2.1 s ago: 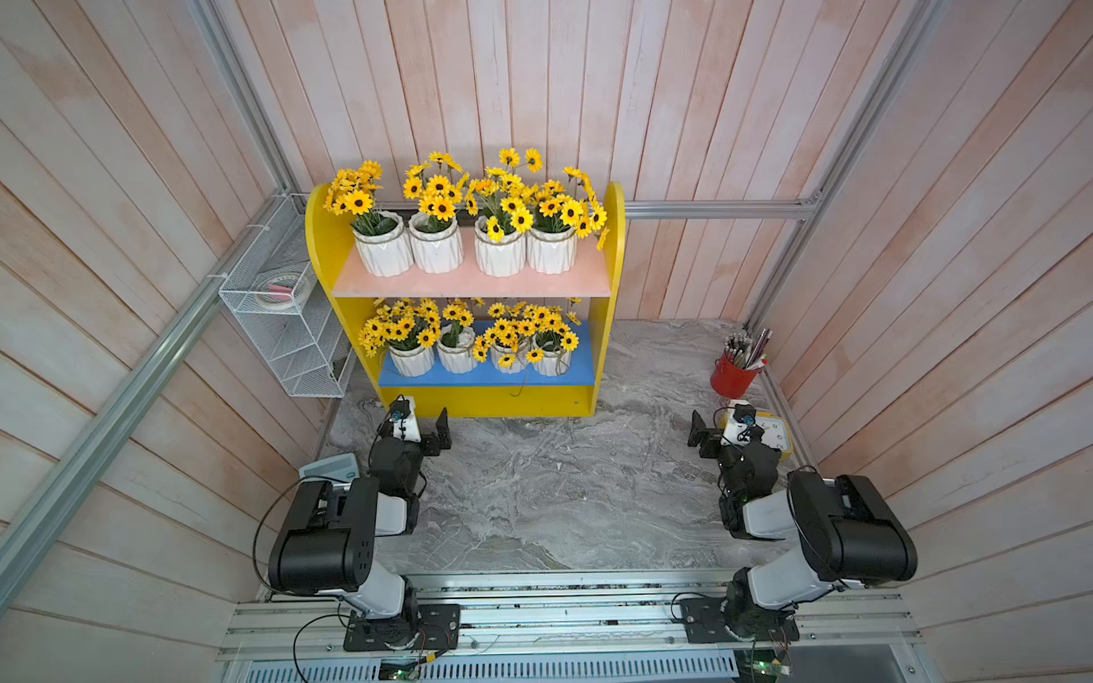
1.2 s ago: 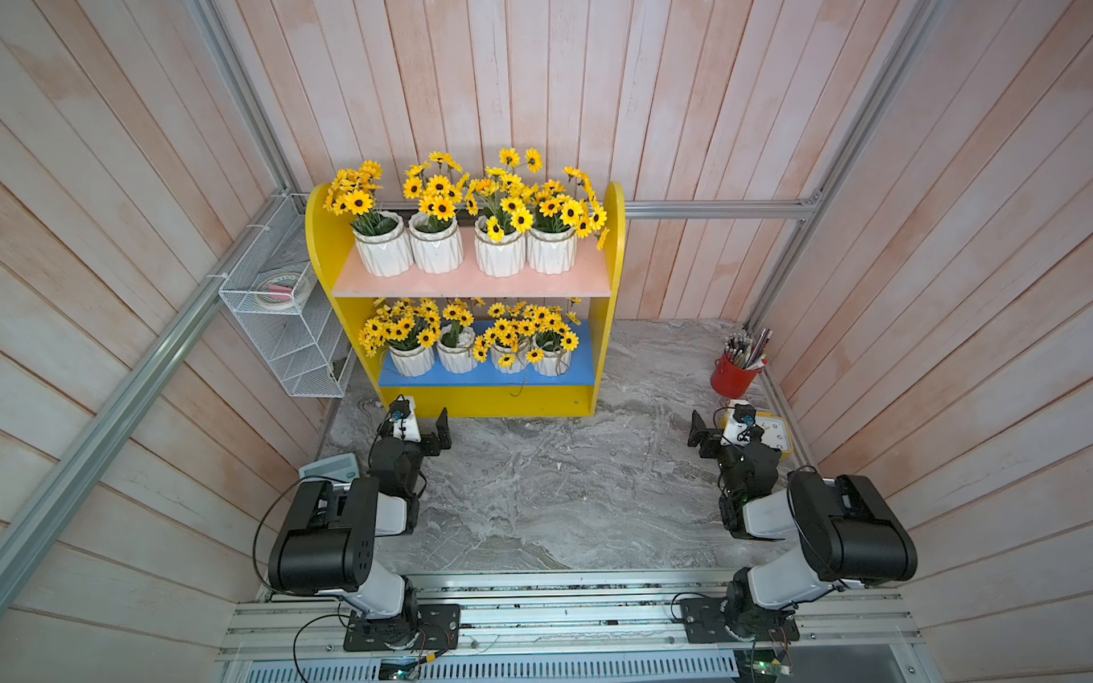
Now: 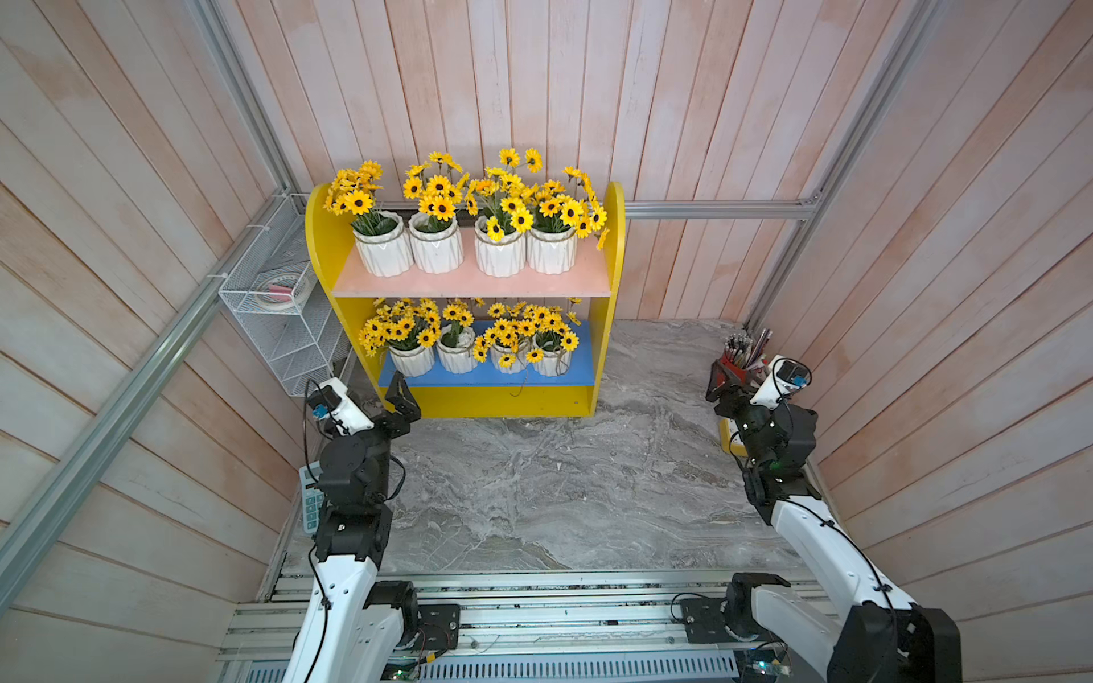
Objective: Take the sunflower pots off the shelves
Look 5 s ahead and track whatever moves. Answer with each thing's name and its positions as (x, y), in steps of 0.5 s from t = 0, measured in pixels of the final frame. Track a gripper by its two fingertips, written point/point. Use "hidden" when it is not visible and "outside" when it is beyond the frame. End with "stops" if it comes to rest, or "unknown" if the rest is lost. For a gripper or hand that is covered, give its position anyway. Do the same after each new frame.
yellow shelf unit: (470, 302) (470, 302) (470, 302) (470, 302) (470, 302) (471, 301) (473, 301) (482, 302) (516, 302) (555, 302) (576, 300)
white sunflower pot: (372, 224) (372, 224) (372, 224) (372, 224) (372, 224) (374, 224) (375, 224) (385, 225) (417, 224) (456, 222) (477, 220)
white sunflower pot: (435, 217) (435, 217) (435, 217) (435, 217) (435, 217) (437, 217) (439, 217) (448, 218) (482, 219) (523, 218) (543, 215)
white sunflower pot: (502, 219) (502, 219) (502, 219) (502, 219) (502, 219) (502, 217) (504, 217) (515, 218) (549, 219) (589, 220) (608, 216)
white sunflower pot: (560, 224) (560, 224) (560, 224) (560, 224) (560, 224) (562, 222) (563, 222) (573, 222) (606, 224) (645, 225) (664, 223)
white sunflower pot: (405, 338) (405, 338) (405, 338) (405, 338) (405, 338) (406, 338) (407, 338) (415, 341) (441, 340) (472, 338) (489, 336)
white sunflower pot: (456, 338) (456, 338) (456, 338) (456, 338) (456, 338) (457, 338) (459, 338) (466, 339) (492, 340) (523, 339) (539, 336)
white sunflower pot: (506, 340) (506, 340) (506, 340) (506, 340) (506, 340) (507, 338) (508, 338) (515, 339) (542, 341) (573, 341) (588, 339)
white sunflower pot: (550, 340) (550, 340) (550, 340) (550, 340) (550, 340) (551, 338) (553, 338) (560, 338) (586, 340) (617, 341) (633, 339)
robot's left gripper: (356, 393)/(399, 375) (366, 420)/(397, 395) (340, 388)/(377, 366) (334, 359)/(370, 348) (322, 326)/(362, 319) (333, 321)/(358, 318) (347, 314)/(353, 314) (355, 317)/(361, 317) (385, 315)/(391, 315) (426, 312)/(432, 313) (448, 310)/(454, 311)
robot's right gripper: (714, 363)/(744, 373) (621, 339)/(644, 335) (598, 317)/(620, 314) (592, 316)/(611, 314) (590, 317)/(608, 315) (591, 316)/(606, 314) (592, 314)/(606, 313) (602, 314)/(614, 314) (631, 317)/(642, 318) (672, 322)/(682, 323) (692, 320)/(702, 322)

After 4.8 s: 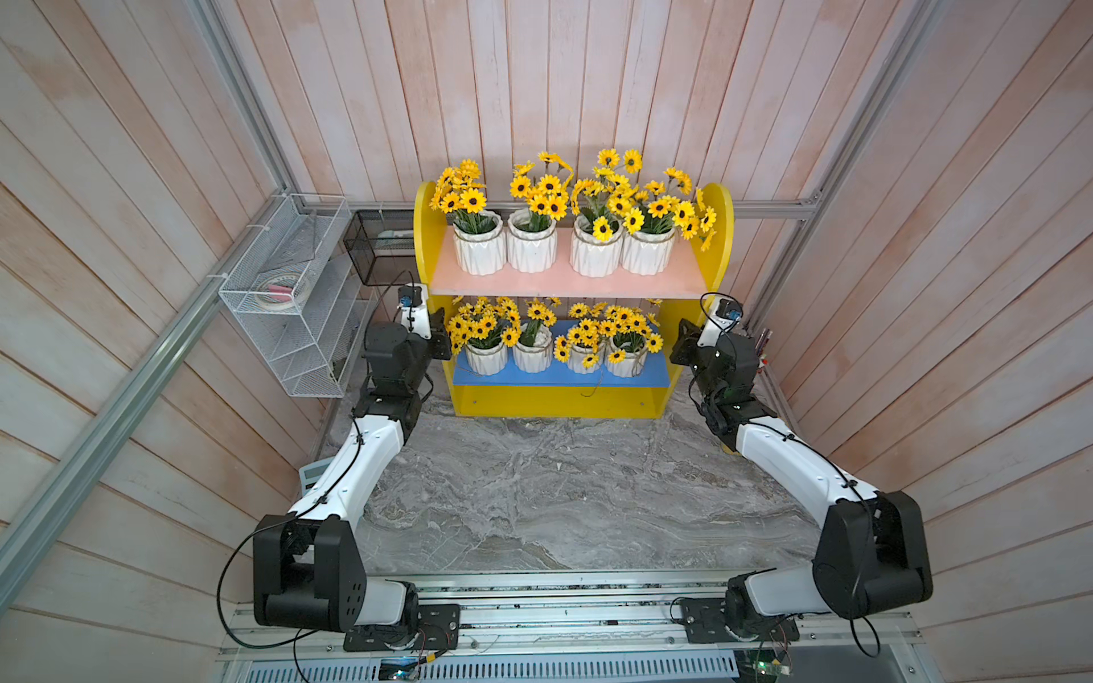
robot's left gripper: (438, 310)/(445, 311) (454, 310)/(461, 311) (455, 312)/(467, 314) (446, 328)/(482, 331) (410, 345)/(452, 334) (412, 382)/(449, 362) (448, 382)/(479, 373) (485, 397)/(506, 393) (490, 388)/(510, 384) stops
robot's right gripper: (684, 320)/(694, 322) (698, 319)/(708, 321) (700, 317)/(710, 319) (698, 318)/(722, 324) (709, 324)/(740, 332) (670, 348)/(713, 350) (673, 332)/(720, 334) (660, 267)/(710, 269) (654, 246)/(702, 248) (644, 237)/(692, 237) (648, 236)/(696, 239)

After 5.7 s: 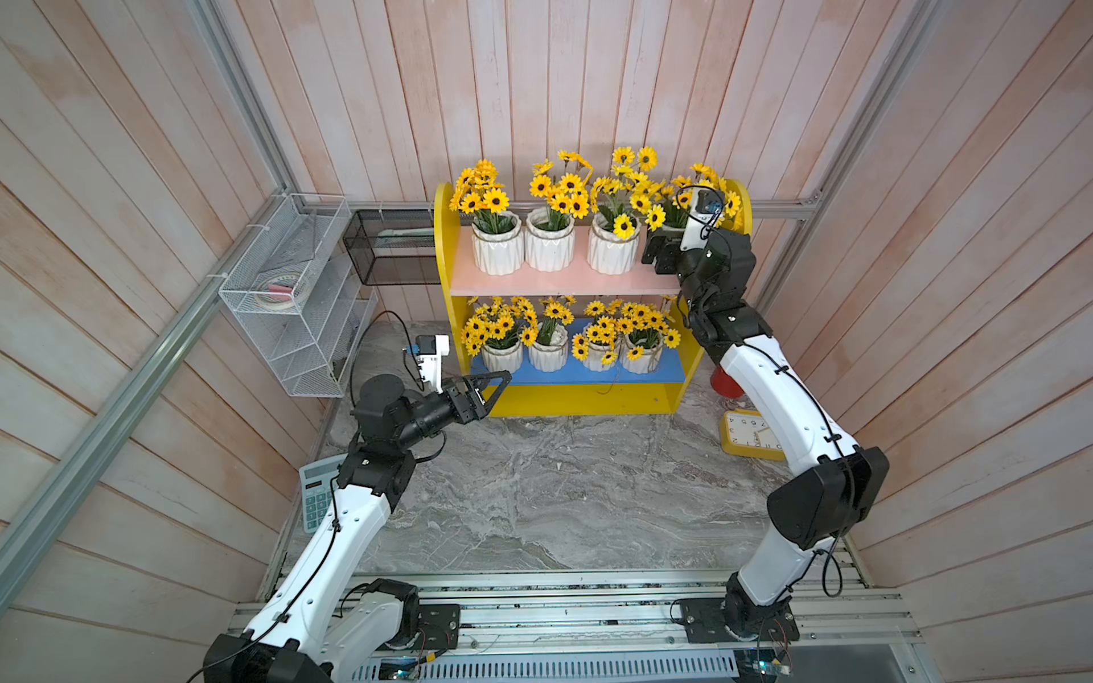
white sunflower pot: (680, 220) (680, 219) (683, 219) (684, 221) (686, 225) (692, 230) (701, 238) (712, 260) (697, 297) (606, 389) (554, 426)
robot's left gripper: (489, 377)/(510, 376) (489, 378)/(510, 377) (489, 378)/(510, 377) (489, 378)/(510, 378) (489, 376)/(511, 376) (489, 369)/(511, 368) (490, 367)/(512, 366) (491, 366)/(512, 364) (485, 375)/(509, 373) (436, 396)/(469, 387) (416, 404)/(452, 393)
robot's right gripper: (648, 223)/(699, 222) (644, 226)/(695, 225) (649, 224)/(698, 224) (647, 224)/(694, 223) (651, 234)/(699, 230) (649, 242)/(698, 237) (659, 245)/(710, 240) (673, 268)/(725, 264) (656, 308)/(707, 300) (573, 409)/(612, 384) (525, 437)/(558, 410)

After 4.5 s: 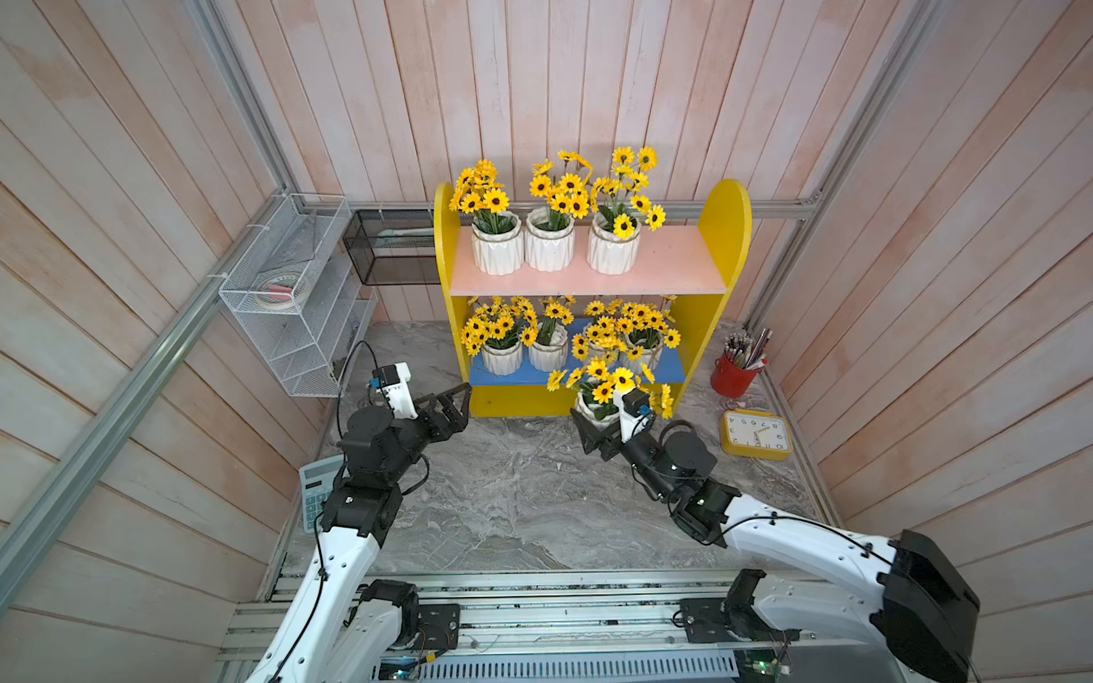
white sunflower pot: (606, 389) (554, 426) (522, 431) (512, 435) stops
robot's left gripper: (436, 396)/(470, 387) (416, 404)/(452, 393) (414, 403)/(449, 391) (418, 401)/(453, 391) (420, 401)/(454, 391) (428, 402)/(460, 394) (433, 400)/(464, 394) (438, 398)/(468, 395) (443, 402)/(472, 401) (461, 392)/(489, 395) (491, 373)/(518, 390)
robot's right gripper: (573, 408)/(612, 383) (525, 437)/(558, 410) (498, 453)/(526, 425) (487, 455)/(514, 428) (484, 454)/(511, 427) (490, 460)/(519, 434) (497, 476)/(527, 448) (507, 483)/(540, 454) (549, 437)/(589, 411) (587, 367)/(628, 352) (620, 325)/(664, 314)

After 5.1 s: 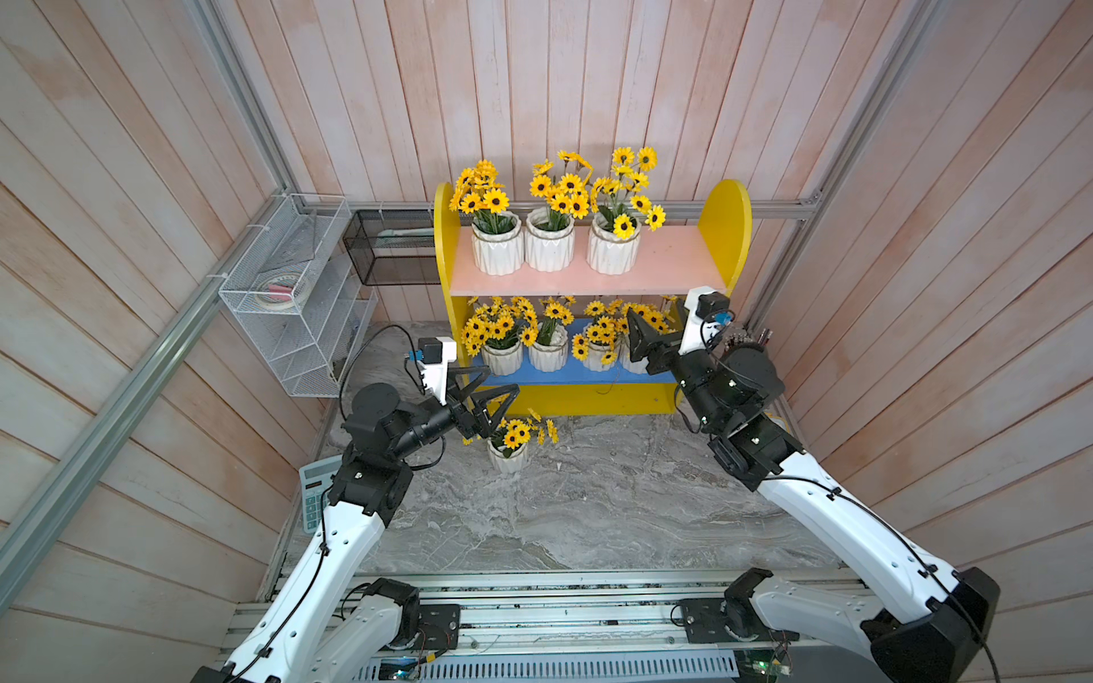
white sunflower pot: (620, 215) (620, 215) (620, 215) (620, 214) (619, 212) (618, 210) (623, 213) (639, 219) (656, 234) (662, 269) (629, 368)
robot's left gripper: (490, 369)/(517, 388) (474, 369)/(503, 380) (451, 367)/(480, 368) (453, 366)/(482, 369) (454, 366)/(483, 369) (456, 365)/(484, 369) (460, 366)/(486, 370) (469, 369)/(492, 371) (478, 370)/(499, 375) (490, 375)/(509, 379) (481, 378)/(505, 377)
robot's right gripper: (628, 312)/(675, 302) (609, 264)/(658, 249) (601, 246)/(646, 230) (591, 235)/(634, 218) (587, 238)/(628, 221) (585, 230)/(623, 213) (588, 234)/(627, 216) (602, 237)/(642, 221) (617, 242)/(660, 227) (624, 277)/(672, 259) (596, 402)/(638, 377)

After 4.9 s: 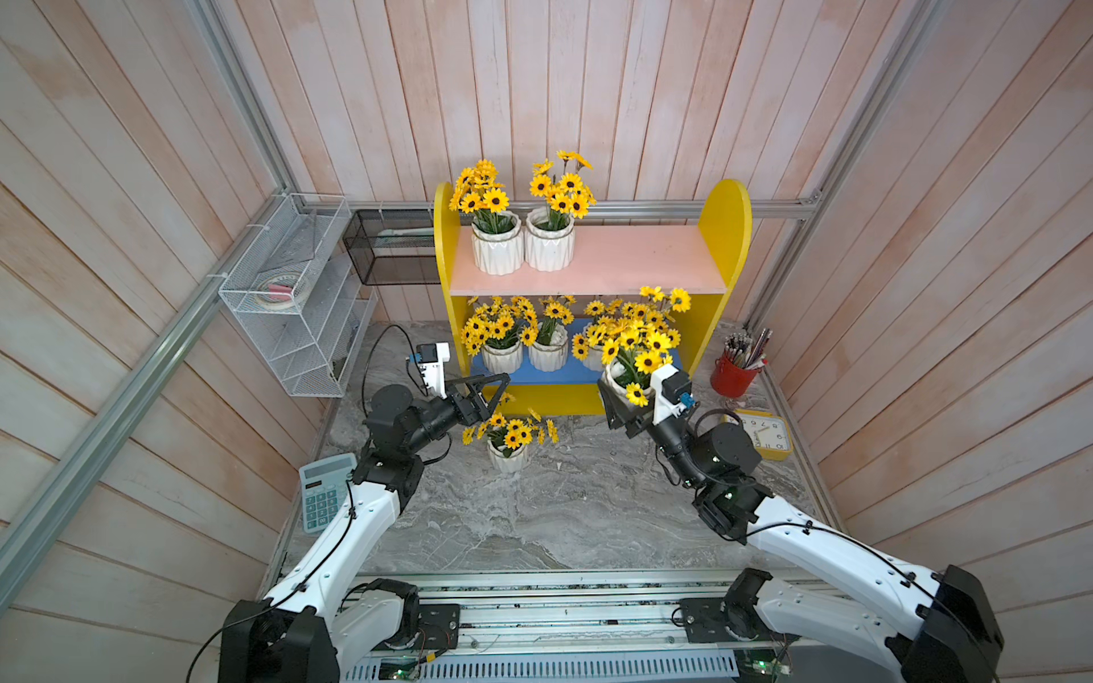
white sunflower pot: (634, 355) (611, 422) (572, 434) (568, 438) (557, 435) stops
robot's right gripper: (600, 379)/(644, 354) (586, 440)/(622, 418) (556, 457)/(588, 432) (550, 461)/(582, 439) (536, 455)/(568, 434) (531, 451)/(563, 431) (536, 462)/(569, 439) (546, 471)/(577, 450) (546, 463)/(568, 446) (548, 461)/(572, 443) (546, 473)/(572, 450)

